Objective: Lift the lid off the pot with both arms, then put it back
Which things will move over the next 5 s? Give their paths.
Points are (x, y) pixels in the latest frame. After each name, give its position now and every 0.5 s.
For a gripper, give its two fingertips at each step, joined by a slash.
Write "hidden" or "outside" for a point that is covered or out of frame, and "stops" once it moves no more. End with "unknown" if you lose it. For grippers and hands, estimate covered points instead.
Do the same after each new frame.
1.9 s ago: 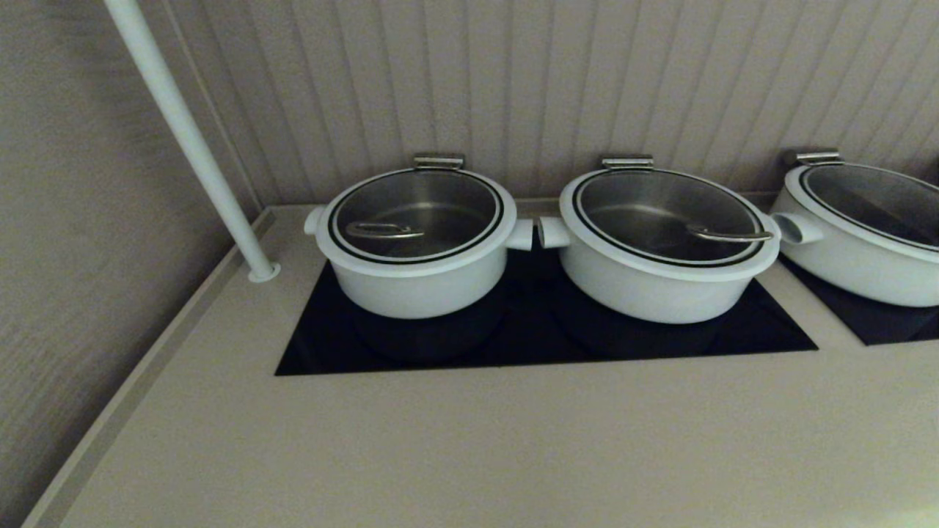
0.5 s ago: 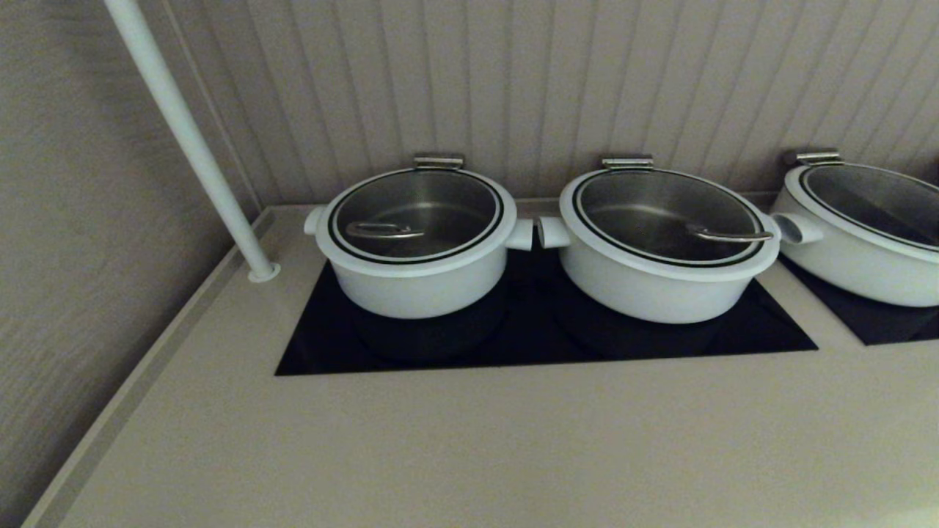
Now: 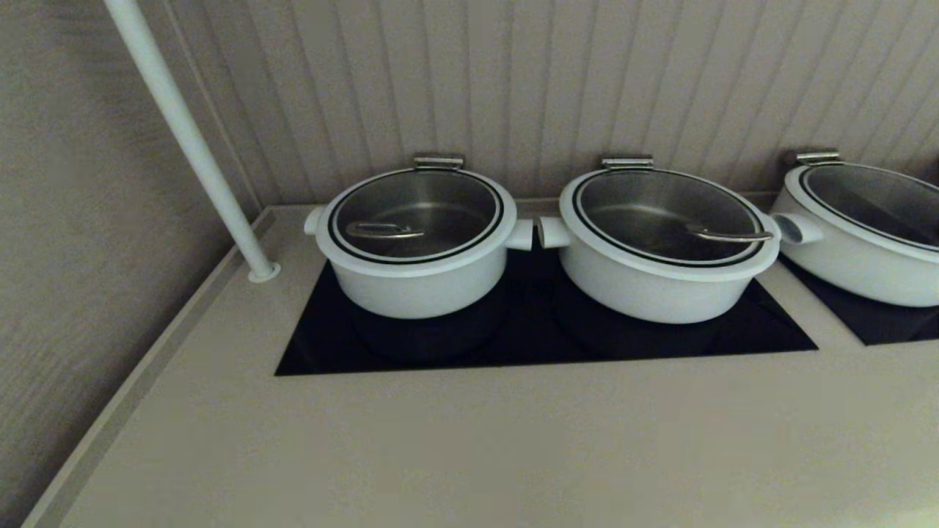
robot's left gripper: outside outside outside (39, 477)/(43, 480) (132, 393)/(135, 397) (242, 355)/(244, 358) (329, 328)/(331, 330) (364, 307)/(366, 309) (400, 313)/(402, 315) (423, 294)/(425, 297) (430, 304)/(432, 306)

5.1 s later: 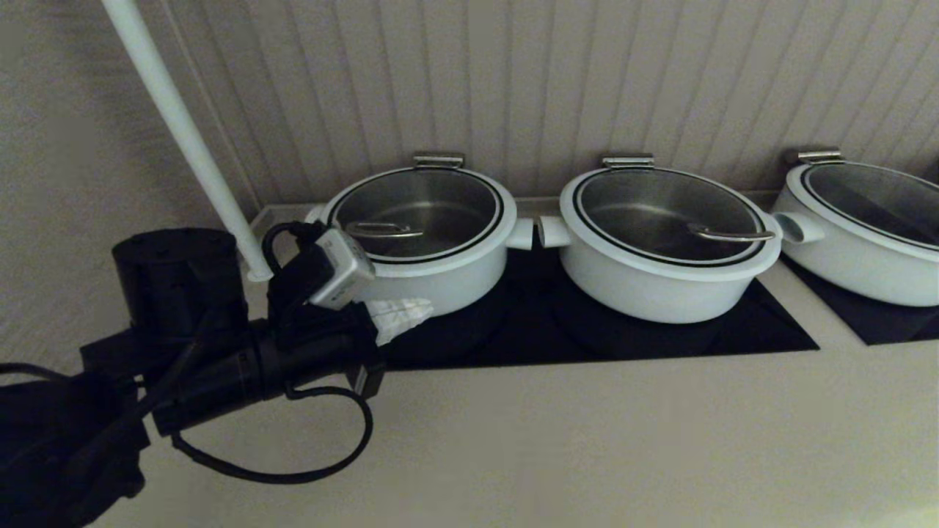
robot's left gripper: (431, 303)/(433, 305) (428, 280)/(430, 282) (415, 271)/(417, 273) (415, 261)/(416, 263) (413, 253)/(415, 255) (414, 237)/(415, 239) (411, 244)/(413, 245) (413, 251)/(415, 252) (411, 248)/(413, 250) (399, 235)/(401, 236) (391, 215)/(393, 216)

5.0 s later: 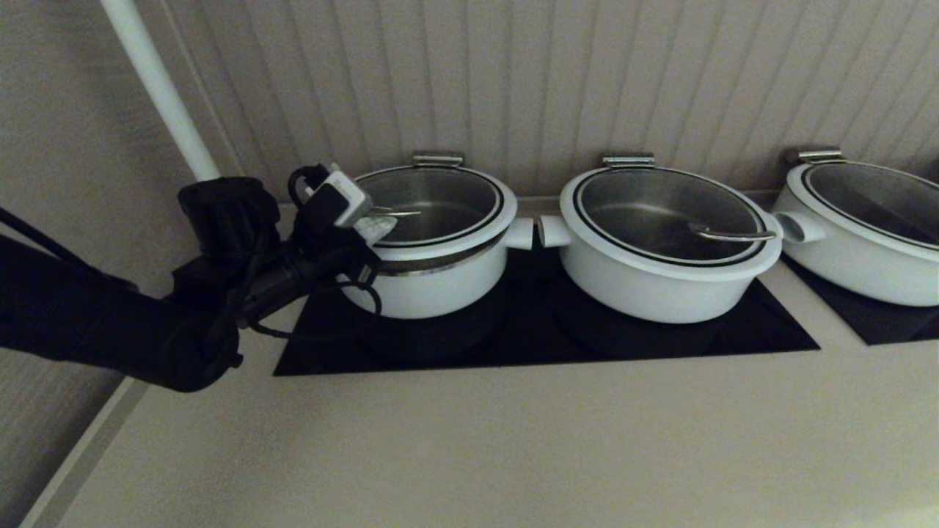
robot's left gripper: (391, 215)/(393, 216) (389, 197)/(391, 198) (389, 187)/(390, 189) (387, 184)/(389, 185) (387, 180)/(389, 182) stops
robot's right gripper: outside outside outside outside outside outside outside outside outside (873, 425)/(876, 423) (779, 379)/(781, 377)

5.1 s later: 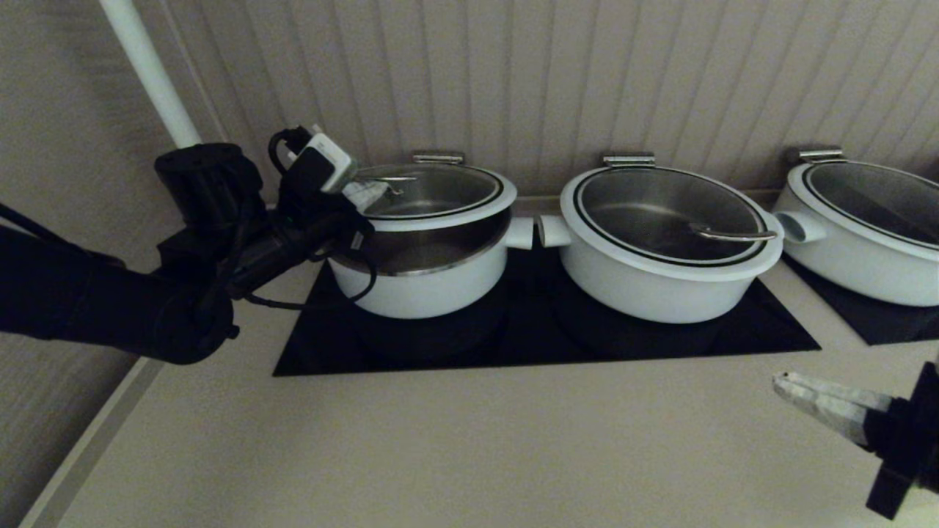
robot's left gripper: (381, 178)/(383, 180) (378, 178)/(380, 179) (376, 178)/(378, 179) (376, 178)/(378, 179) (366, 178)/(368, 180) (366, 179)/(367, 181) (366, 179)/(368, 181) (365, 178)/(367, 179) (364, 175)/(366, 177) (362, 173)/(364, 174) (356, 180)/(358, 182)
robot's right gripper: (766, 372)/(767, 369) (673, 341)/(675, 338) (591, 305)/(592, 302) (542, 286)/(544, 284) (512, 264)/(514, 261) (485, 259)/(487, 257) (471, 245)/(473, 243) (465, 233)/(467, 231) (461, 219)/(463, 217) (455, 198)/(457, 197) (456, 196)/(458, 195)

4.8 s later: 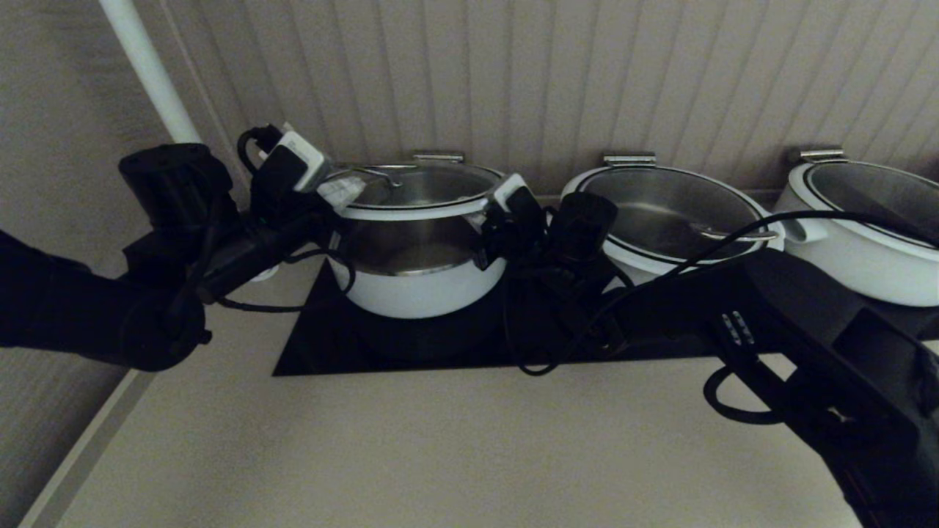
robot's left gripper: (360, 180)/(362, 181) (344, 172)/(346, 173) (321, 198)/(323, 200) (308, 236)/(310, 238) (304, 240)/(306, 241) (309, 241)/(311, 242) (324, 208)/(326, 210) (347, 210)/(349, 211) (361, 205)/(363, 206) (364, 194)/(366, 195) (365, 187)/(367, 189)
robot's right gripper: (455, 197)/(457, 195) (456, 196)/(458, 194) (456, 195)/(458, 194) (462, 189)/(464, 187) (464, 184)/(466, 183) (465, 179)/(466, 178) (464, 178)/(466, 176) (464, 178)/(466, 177) (462, 178)/(464, 176) (458, 177)/(460, 175) (450, 179)/(452, 177)

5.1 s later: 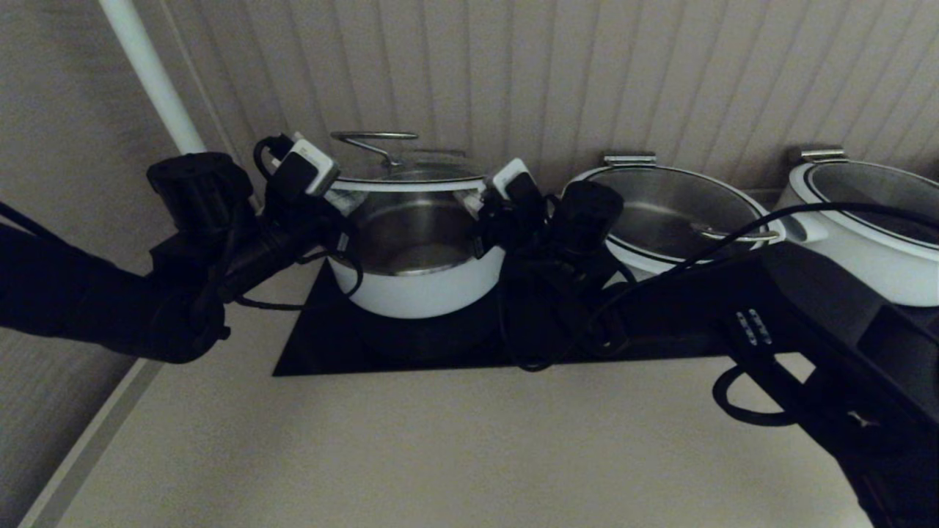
robot's right gripper: (450, 180)/(452, 178) (459, 198)/(461, 197) (475, 216)/(477, 214) (517, 238)/(519, 236) (593, 268)/(596, 266) (681, 305)/(684, 303) (752, 367)/(756, 365) (785, 422)/(788, 420) (816, 506)/(819, 504) outside outside

